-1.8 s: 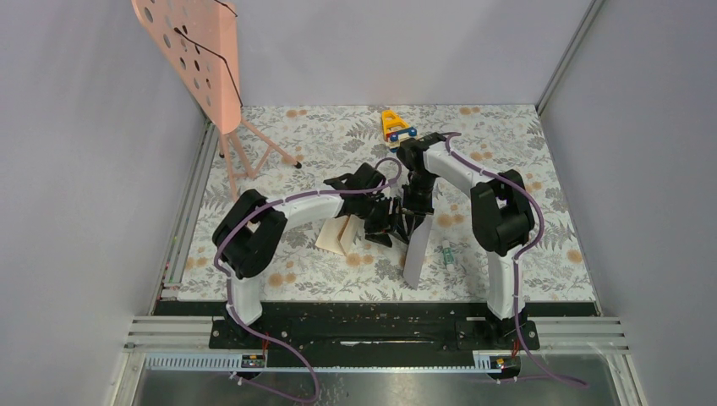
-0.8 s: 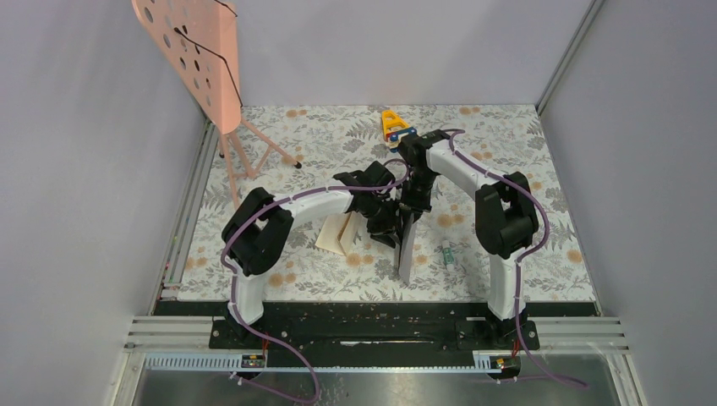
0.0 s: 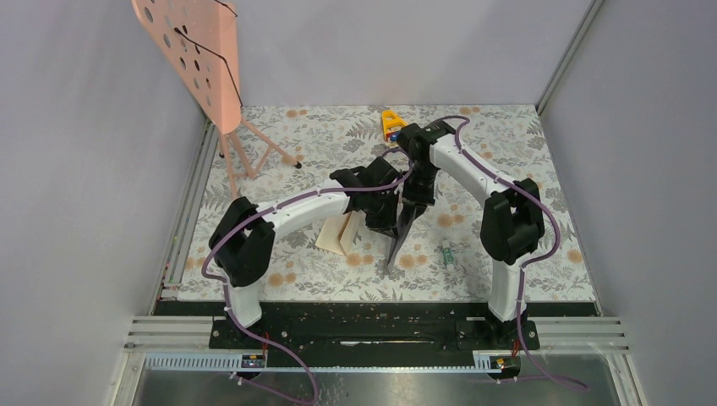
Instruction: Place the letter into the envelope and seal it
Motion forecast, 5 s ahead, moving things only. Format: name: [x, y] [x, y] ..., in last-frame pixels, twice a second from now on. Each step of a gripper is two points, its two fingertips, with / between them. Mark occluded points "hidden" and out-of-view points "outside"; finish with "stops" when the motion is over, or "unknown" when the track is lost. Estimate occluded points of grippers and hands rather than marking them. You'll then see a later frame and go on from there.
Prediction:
grey envelope: [401, 233] [398, 232] [396, 230] [393, 228] [390, 226] [387, 224] [388, 222] [392, 219] [395, 216] [394, 217] [390, 219]
robot's left gripper: [396, 235]/[397, 235] [394, 233]/[395, 233] [391, 231]/[391, 231] [389, 230]/[390, 230] [388, 231]/[389, 231] [383, 234]/[383, 234] [386, 232]/[386, 232] [386, 226]/[387, 226] stops
robot's right gripper: [407, 223]/[409, 223] [402, 220]/[418, 223] [401, 219]/[415, 222] [395, 220]/[399, 222] [392, 222]/[392, 222] [385, 223]/[385, 223] [385, 220]/[385, 220] [384, 213]/[388, 215] [395, 207]/[403, 212] [400, 205]/[413, 211] [405, 190]/[416, 196]

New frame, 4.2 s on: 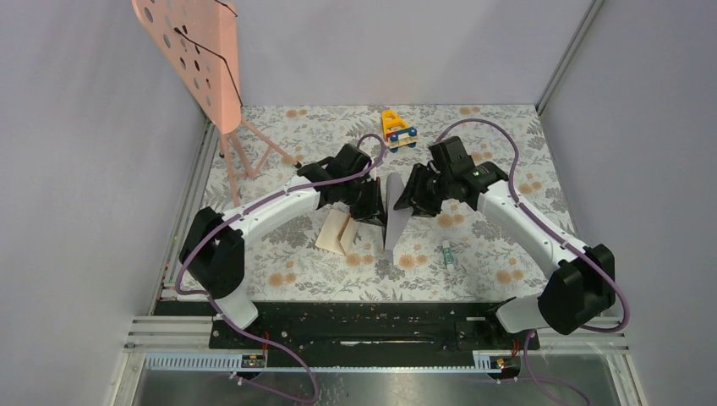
grey envelope: [395, 215] [392, 218] [388, 220] [387, 221] [385, 222] [385, 223] [384, 224] [384, 224] [383, 224] [384, 222] [384, 219]
robot's right gripper: [396, 207]/[407, 212] [403, 198]/[414, 203] [401, 184]/[410, 189] [373, 180]/[381, 185] [371, 190]/[379, 195] [373, 192]/[383, 197] stops

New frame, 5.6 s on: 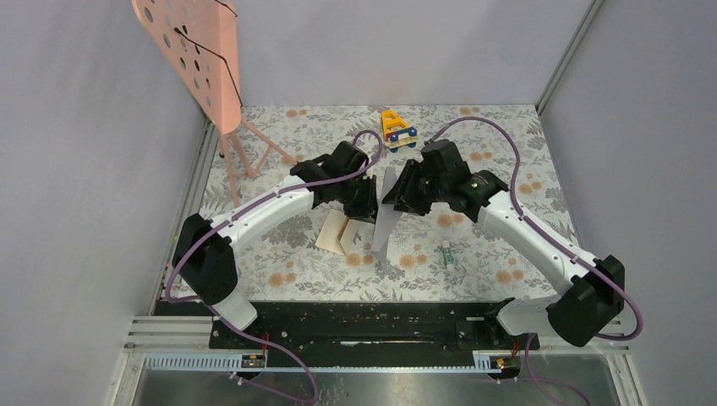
grey envelope: [387, 213] [385, 213] [386, 215] [386, 217] [383, 219] [380, 222] [372, 223] [374, 220] [387, 224] [399, 231] [400, 235]
robot's left gripper: [380, 221]/[381, 221] [381, 220]/[382, 220] [382, 221]/[382, 221] [380, 222]/[381, 222] [377, 222]/[378, 222] [376, 222]/[377, 222] [371, 218]/[372, 218] [370, 215]/[371, 215] [380, 221]/[384, 221] [381, 226]/[396, 226] [394, 228]/[397, 228]
robot's right gripper: [384, 200]/[395, 206] [381, 201]/[393, 207] [380, 193]/[391, 199] [386, 196]/[396, 200] [387, 198]/[396, 202] [381, 204]/[392, 208] [382, 210]/[386, 211] [389, 215]/[389, 215] [402, 215]/[402, 215] [406, 217]/[406, 217] [403, 224]/[403, 224]

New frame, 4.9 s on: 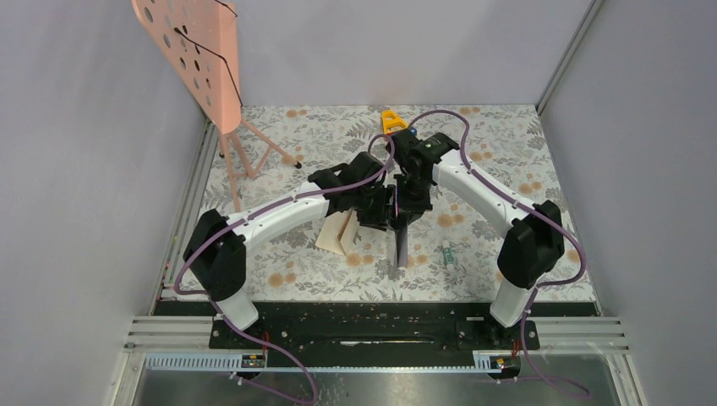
cream folded letter: [337, 232] [337, 232] [337, 232] [337, 232] [337, 232] [340, 231] [346, 229] [352, 227] [356, 226] [360, 225] [363, 225]
grey envelope: [401, 236] [399, 235] [406, 237] [412, 238] [415, 236] [415, 236] [415, 237] [415, 238] [410, 235] [404, 231] [398, 227]
robot's left gripper: [387, 229]/[398, 229] [395, 226]/[396, 226] [388, 228]/[399, 228] [378, 232]/[390, 232] [336, 242]/[364, 243] [322, 227]/[351, 222] [319, 235]/[339, 230] [329, 233]/[336, 232] [342, 233]/[343, 233] [343, 218]/[344, 218] [354, 222]/[355, 222]

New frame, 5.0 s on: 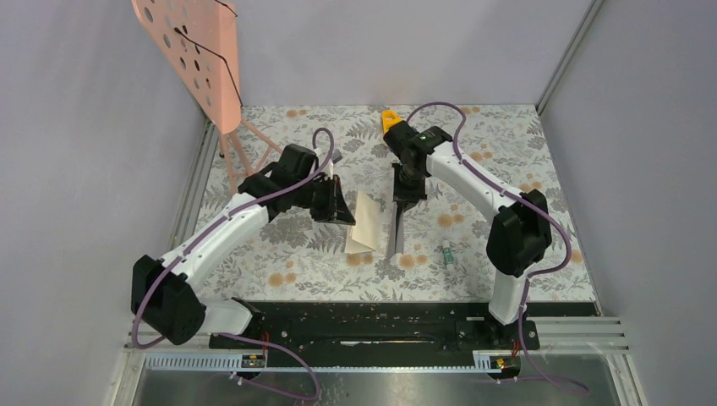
cream folded letter: [363, 224] [369, 230] [374, 231] [376, 229] [375, 231] [374, 232] [372, 233] [357, 242] [348, 244] stops
grey envelope: [398, 227] [395, 227] [395, 227] [393, 227] [391, 227] [390, 227] [391, 230] [403, 237] [417, 235] [426, 233] [434, 233]
robot's left gripper: [354, 222]/[355, 222] [362, 225]/[362, 225] [371, 229]/[371, 229] [377, 220]/[378, 220] [376, 227]/[377, 227] [370, 229]/[370, 229] [364, 235]/[365, 235] [347, 240]/[348, 240] [348, 238]/[348, 238] [329, 241]/[348, 241] [318, 238]/[344, 238]
robot's right gripper: [401, 212]/[401, 212] [398, 210]/[398, 210] [397, 211]/[397, 211] [394, 213]/[394, 213] [393, 213]/[393, 213] [390, 213]/[390, 213] [391, 215]/[391, 215] [406, 220]/[406, 220] [431, 221]/[431, 221] [431, 212]/[431, 212] [445, 217]/[460, 220]

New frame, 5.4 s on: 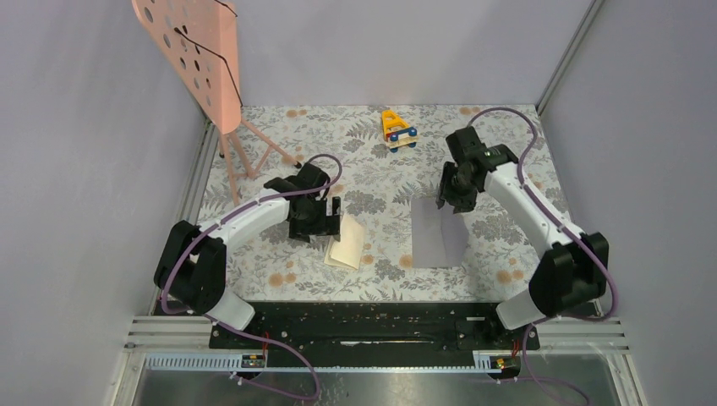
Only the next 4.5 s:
cream folded letter: [345, 242] [345, 243] [345, 244] [339, 247] [337, 248] [342, 222] [345, 211] [347, 203] [345, 207] [343, 213]
robot's left gripper: [310, 240]/[338, 238] [305, 248]/[333, 245] [305, 251]/[332, 247] [309, 250]/[335, 245] [322, 244]/[343, 237] [315, 232]/[341, 224] [332, 217]/[348, 211] [343, 212]/[348, 208] [345, 201]/[345, 201] [339, 208]/[340, 207]
robot's right gripper: [439, 207]/[453, 211] [370, 232]/[383, 238] [354, 232]/[366, 240] [348, 230]/[353, 234] [344, 234]/[346, 237] [349, 216]/[349, 216] [357, 201]/[357, 201] [354, 192]/[354, 192] [355, 194]/[355, 196] [434, 188]/[452, 199]

